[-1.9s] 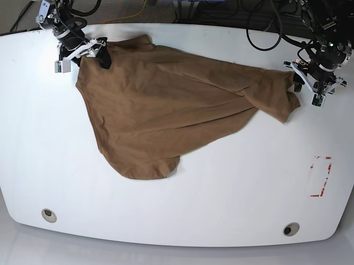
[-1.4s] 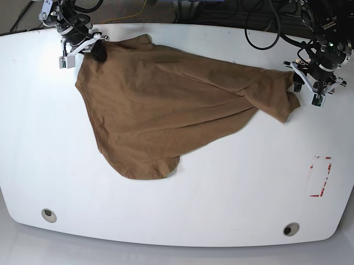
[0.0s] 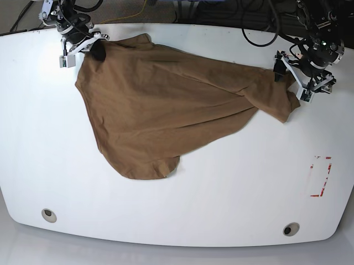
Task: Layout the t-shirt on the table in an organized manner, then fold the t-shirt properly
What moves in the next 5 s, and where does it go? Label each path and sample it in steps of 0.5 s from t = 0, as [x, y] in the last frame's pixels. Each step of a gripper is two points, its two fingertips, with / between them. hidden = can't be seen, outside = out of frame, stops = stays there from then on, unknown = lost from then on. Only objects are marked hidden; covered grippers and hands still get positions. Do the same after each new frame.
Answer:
brown t-shirt: [164, 100] [164, 100] [164, 100] [165, 100] [165, 101] [165, 103] [165, 105] [182, 120] [188, 151] [185, 184] [169, 231]
robot's left gripper: [306, 94]/[278, 84] [298, 95]/[270, 83] [293, 89]/[267, 79] [285, 86]/[274, 82] [281, 85]/[279, 84] [289, 95]/[287, 94] [303, 109]/[302, 108] [316, 151]/[314, 151] [300, 192]/[298, 191] [298, 248]/[295, 247] outside
robot's right gripper: [101, 61]/[100, 61] [101, 61]/[100, 61] [101, 61]/[100, 61] [101, 61]/[100, 61] [101, 61]/[100, 61] [100, 64]/[99, 64] [90, 69]/[89, 69] [83, 95]/[82, 96] [75, 138]/[74, 138] [57, 190]/[56, 190] [51, 244]/[50, 244]

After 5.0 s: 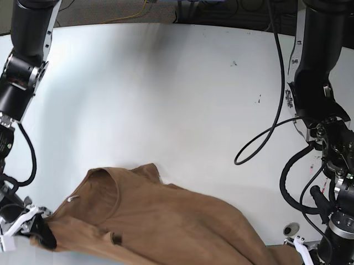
brown t-shirt: [169, 231] [168, 196] [168, 161] [176, 136] [178, 118] [177, 111] [175, 112] [174, 123] [173, 130] [173, 133] [173, 137]
robot's left gripper: outside [297, 254]/[295, 253] [287, 162]/[285, 161] [283, 113]/[282, 112] [278, 78]/[276, 77] [277, 68]/[275, 67] [277, 88]/[276, 87] [278, 121]/[276, 120] [276, 134]/[274, 133] [272, 135]/[270, 135] [267, 138]/[266, 137]
robot's right gripper: [51, 244]/[50, 244] [59, 208]/[58, 208] [80, 133]/[79, 134] [89, 101]/[88, 101] [95, 71]/[94, 71] [97, 57]/[95, 58] [96, 68]/[95, 68] [90, 88]/[89, 88] [87, 107]/[86, 107] [91, 114]/[90, 114] [88, 118]/[87, 117]

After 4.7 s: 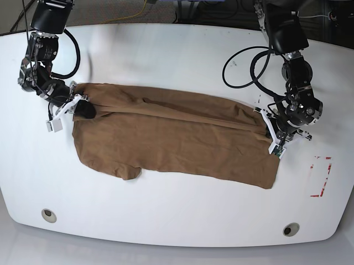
brown t-shirt: [173, 134] [173, 138] [173, 143] [174, 145] [177, 140] [182, 125] [187, 105] [191, 100] [185, 114] [178, 119] [178, 120]
robot's left gripper: [270, 139]/[268, 138] [270, 141]/[268, 140] [288, 163]/[286, 162] [292, 162]/[290, 161] [291, 147]/[290, 146] [287, 103]/[285, 102] [301, 73]/[299, 73] [309, 67]/[307, 66] [301, 109]/[299, 108] [286, 142]/[284, 141] [284, 141]/[283, 140]
robot's right gripper: [92, 118]/[91, 118] [86, 121]/[85, 121] [87, 120]/[86, 120] [93, 117]/[92, 117] [93, 105]/[92, 105] [93, 84]/[92, 84] [90, 69]/[88, 69] [89, 70]/[88, 71] [86, 93]/[85, 93] [84, 103]/[82, 103] [87, 102]/[86, 102]

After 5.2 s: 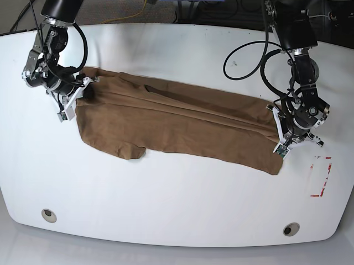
robot's left gripper: [285, 140]/[284, 139] [292, 126]/[291, 125] [293, 122]/[292, 121] [291, 122]/[289, 121] [297, 127]/[284, 118] [307, 132]/[287, 118] [317, 151]/[297, 136] [325, 151]/[302, 140] [317, 156]/[292, 149] [314, 154]/[288, 147] [314, 154]/[289, 146]
robot's right gripper: [90, 99]/[89, 99] [93, 91]/[92, 91] [90, 88]/[89, 89] [94, 83]/[92, 83] [97, 77]/[81, 79] [95, 84]/[74, 88] [96, 85]/[75, 89] [85, 91]/[64, 95] [90, 88]/[69, 89] [96, 82]/[77, 82] [100, 79]/[82, 78]

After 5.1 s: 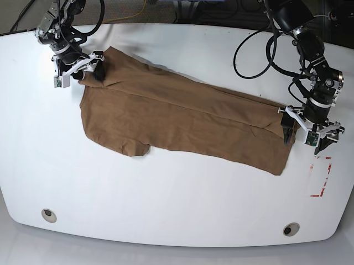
brown t-shirt: [180, 114] [180, 114] [168, 107] [167, 106] [166, 106] [166, 106] [168, 106] [170, 103] [175, 88] [174, 77] [175, 76]
robot's left gripper: [314, 154]/[289, 146] [313, 153]/[288, 145] [311, 143]/[287, 136] [296, 134]/[272, 125] [292, 127]/[269, 118] [294, 124]/[266, 115] [286, 122]/[268, 116] [277, 114]/[275, 114] [282, 91]/[279, 91] [278, 69]/[276, 68] [285, 69]/[274, 64]
robot's right gripper: [100, 80]/[83, 78] [95, 76]/[94, 76] [84, 68]/[83, 68] [82, 67]/[81, 67] [82, 67]/[81, 67] [82, 68]/[81, 68] [82, 68]/[81, 68] [82, 67]/[81, 67] [72, 64]/[71, 64] [70, 58]/[68, 58] [74, 58]/[71, 58]

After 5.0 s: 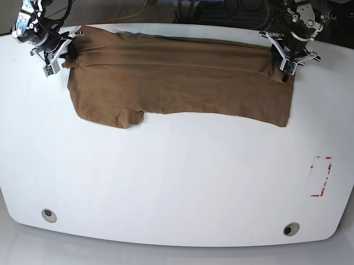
brown t-shirt: [175, 76] [177, 76] [181, 73] stops
robot's left gripper: [284, 68]/[274, 64] [296, 73]/[272, 63] [301, 72]/[278, 61] [321, 92]/[296, 82] [329, 116]/[304, 108] [324, 139]/[298, 132] [320, 137]/[295, 129] [322, 137]/[297, 130] [319, 135]/[295, 128] [315, 129]/[291, 123] [312, 132]/[290, 126]
robot's right gripper: [73, 58]/[71, 58] [79, 57]/[69, 60] [77, 63]/[66, 66] [82, 73]/[63, 80] [84, 88]/[63, 94] [86, 111]/[66, 114] [92, 124]/[74, 124] [108, 117]/[91, 117] [110, 115]/[100, 115] [106, 111]/[104, 111] [106, 111]/[104, 111]

